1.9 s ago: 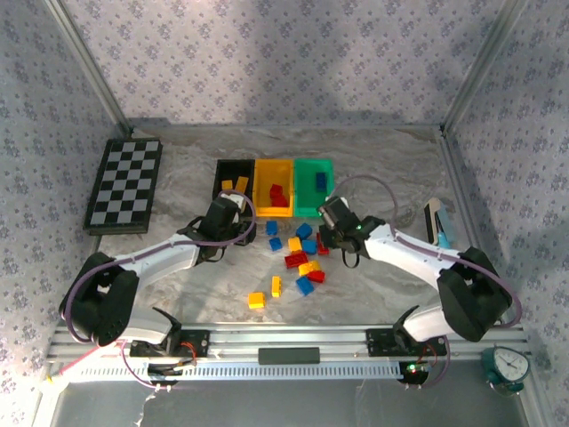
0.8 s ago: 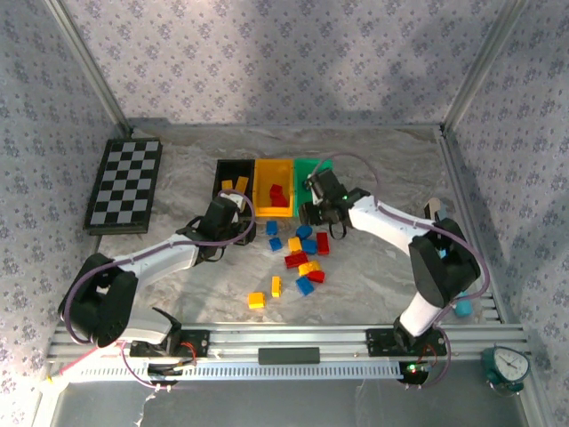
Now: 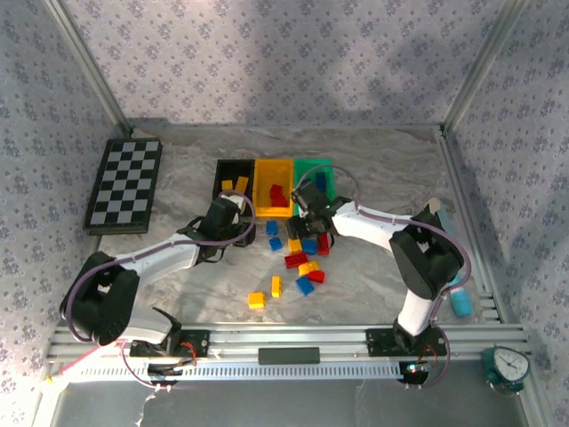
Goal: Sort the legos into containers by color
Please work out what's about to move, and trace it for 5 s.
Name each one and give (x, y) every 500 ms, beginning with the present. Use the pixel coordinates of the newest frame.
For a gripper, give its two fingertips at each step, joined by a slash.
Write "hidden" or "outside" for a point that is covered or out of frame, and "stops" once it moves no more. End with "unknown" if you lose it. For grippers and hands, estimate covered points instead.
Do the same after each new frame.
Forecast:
robot's left gripper: (234, 227)/(251, 229) (234, 225)/(251, 228) (234, 225)/(251, 228) (234, 225)/(251, 228) (234, 226)/(251, 228) (234, 226)/(251, 228) (238, 230)/(254, 232) (253, 232)/(269, 236) (265, 237)/(281, 240) (268, 241)/(283, 244) (270, 236)/(282, 239)
robot's right gripper: (293, 231)/(308, 227) (290, 228)/(307, 224) (287, 232)/(305, 227) (287, 229)/(299, 225) (300, 196)/(313, 194) (301, 185)/(319, 184) (315, 203)/(334, 201) (336, 212)/(354, 210) (345, 220)/(363, 219) stops

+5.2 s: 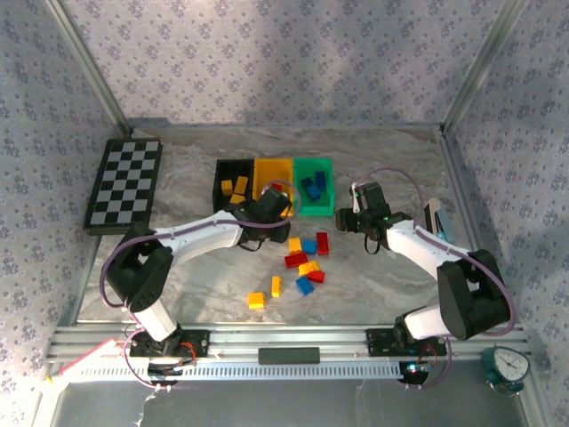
long red lego brick: (323, 243) (323, 243) (323, 243) (323, 243) (323, 243) (323, 243) (323, 243) (323, 244) hidden (271, 179) hidden
robot's left gripper: (271, 227)/(283, 230) (298, 192)/(310, 196) (302, 182)/(320, 189) (291, 212)/(308, 219) (303, 225)/(320, 233) (314, 230)/(331, 238) (314, 236)/(331, 243) (319, 240)/(331, 245) (311, 213)/(321, 218) (271, 174)/(282, 176) (268, 173)/(283, 178)
robot's right gripper: (341, 218)/(359, 217) (333, 222)/(351, 220) (331, 223)/(349, 221) (331, 222)/(349, 219) (348, 219)/(366, 220) (354, 218)/(371, 222) (352, 217)/(368, 221) (351, 218)/(367, 221) stops

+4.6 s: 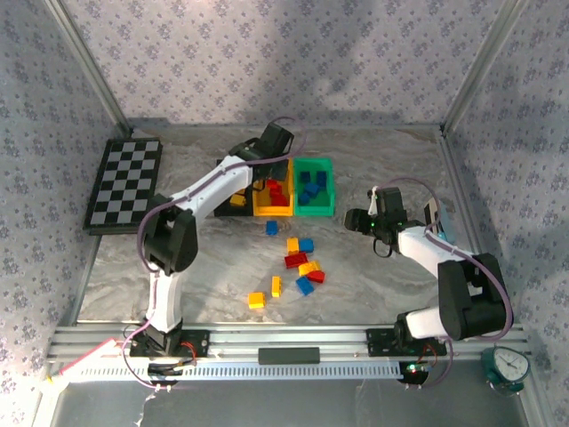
long red lego brick: (271, 179) hidden hidden hidden (269, 197) (269, 197) hidden hidden hidden hidden hidden
blue lego brick: (306, 245) (306, 245) (306, 245) hidden hidden hidden hidden hidden (320, 198) stops
robot's left gripper: (268, 166)/(280, 169) (270, 184)/(285, 190) (295, 218)/(307, 229) (301, 235)/(309, 251) (300, 240)/(307, 256) (301, 242)/(305, 250) (310, 210)/(315, 218) (317, 173)/(324, 178) (299, 178)/(315, 186) (275, 196)/(294, 205) (264, 226)/(281, 232)

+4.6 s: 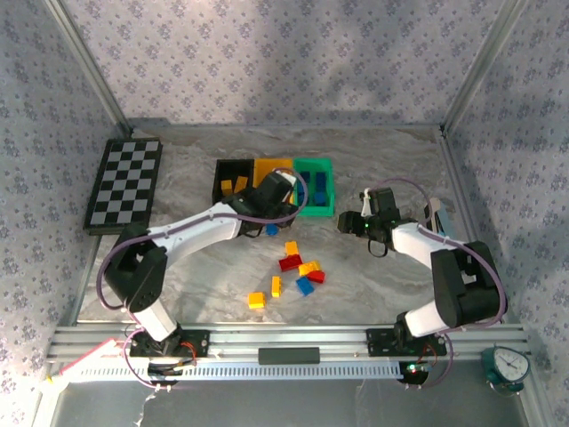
blue lego brick: (271, 228) hidden hidden hidden hidden hidden hidden (306, 177) stops
robot's left gripper: (271, 202)/(290, 210) (266, 229)/(282, 234) (264, 228)/(279, 231) (268, 229)/(274, 230) (284, 223)/(290, 225) (303, 183)/(311, 186) (300, 177)/(318, 183) (299, 225)/(314, 236) (303, 277)/(312, 295) (296, 282)/(307, 303) (301, 278)/(311, 293)

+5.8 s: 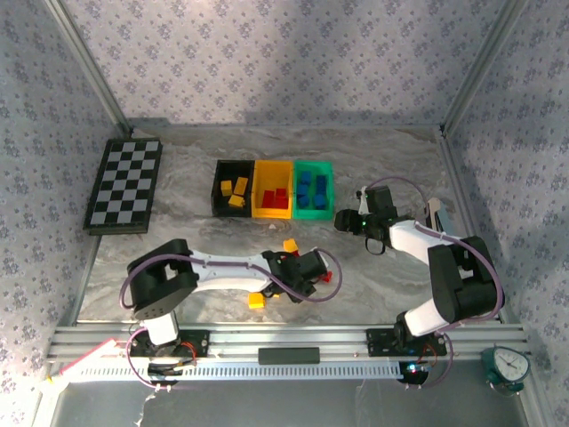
blue lego brick: hidden hidden (307, 279) hidden hidden hidden hidden (302, 178) stops
robot's left gripper: (292, 270)/(305, 287) (295, 272)/(301, 281) (295, 257)/(301, 263) (295, 262)/(308, 275) (300, 279)/(311, 287) (304, 254)/(309, 258) (311, 168)/(316, 169) (294, 182)/(310, 188) (270, 222)/(285, 229) (263, 246)/(278, 251) (274, 236)/(289, 242)
robot's right gripper: (338, 221)/(354, 224) (338, 221)/(354, 224) (338, 221)/(354, 224) (338, 221)/(354, 224) (338, 221)/(354, 224) (338, 221)/(354, 224) (338, 221)/(354, 224) (331, 223)/(347, 226) (322, 224)/(338, 224) (306, 251)/(322, 247) (318, 275)/(336, 268)

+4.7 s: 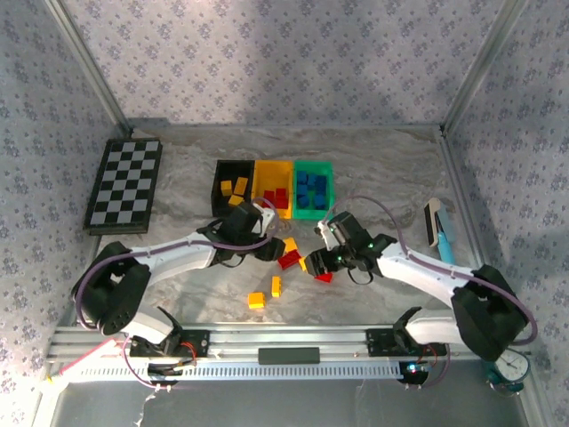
small red lego brick: (323, 276) hidden hidden (308, 251) hidden hidden hidden hidden (267, 183) stops
long red lego brick: (289, 260) (289, 260) (289, 260) (288, 259) (288, 259) (288, 259) (289, 259) (290, 260) (291, 256) (293, 241) hidden
robot's left gripper: (268, 242)/(282, 248) (275, 236)/(290, 241) (266, 233)/(281, 237) (249, 237)/(264, 239) (242, 246)/(257, 247) (247, 252)/(262, 255) (273, 248)/(287, 258) (283, 260)/(295, 271) (286, 258)/(292, 264) (276, 223)/(282, 227) (265, 178)/(271, 179)
robot's right gripper: (308, 265)/(325, 258) (318, 277)/(336, 270) (318, 275)/(326, 272) (307, 255)/(313, 252) (277, 196)/(283, 195) (268, 188)/(283, 185) (314, 227)/(332, 223) (339, 232)/(357, 231) stops

